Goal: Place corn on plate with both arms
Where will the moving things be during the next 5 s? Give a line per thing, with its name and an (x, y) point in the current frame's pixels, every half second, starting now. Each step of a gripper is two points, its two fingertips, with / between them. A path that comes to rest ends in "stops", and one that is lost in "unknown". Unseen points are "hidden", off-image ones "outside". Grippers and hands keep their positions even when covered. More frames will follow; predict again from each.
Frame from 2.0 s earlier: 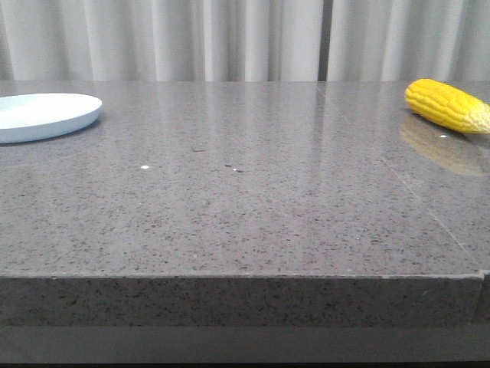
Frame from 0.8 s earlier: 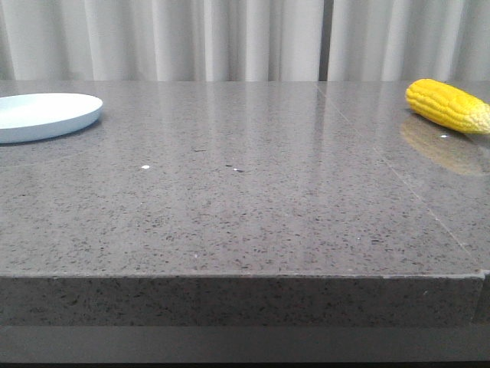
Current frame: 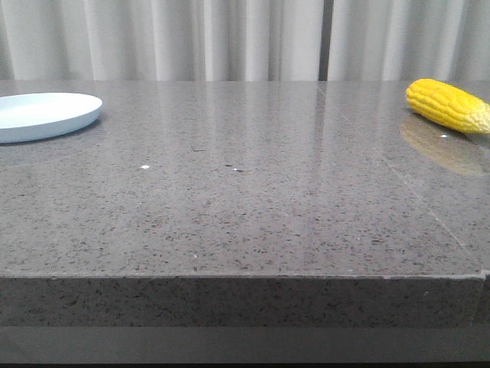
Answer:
light blue plate: (28, 117) (28, 117) (28, 117) (28, 117) (28, 117) (28, 117) (28, 117) (84, 93) (170, 89) (232, 124) (232, 135)
left gripper: outside outside outside outside outside outside outside outside (109, 80)/(98, 82) (171, 110)/(159, 113) (180, 115)/(151, 123)

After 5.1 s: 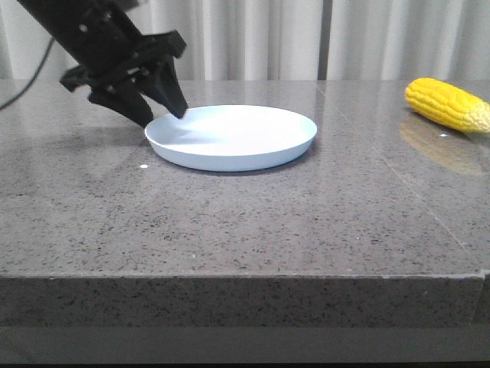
yellow corn cob: (449, 106) (449, 106) (449, 106) (449, 106) (449, 106) (449, 106) (449, 106) (402, 83) (341, 54) (281, 25) (238, 91)
right gripper: outside outside outside outside outside (431, 67)/(488, 61) (419, 103)/(477, 96) (369, 92)/(420, 83) (309, 64)/(354, 53) (250, 35)/(288, 23) (214, 105)/(253, 91)

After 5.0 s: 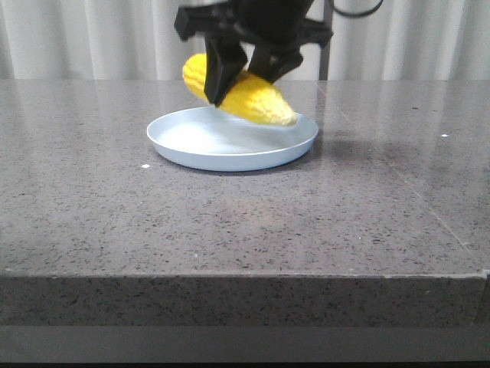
yellow corn cob: (238, 90) (231, 116) stops
right gripper: (214, 104)/(253, 90) (204, 120)/(254, 111) outside outside outside outside outside outside outside outside outside

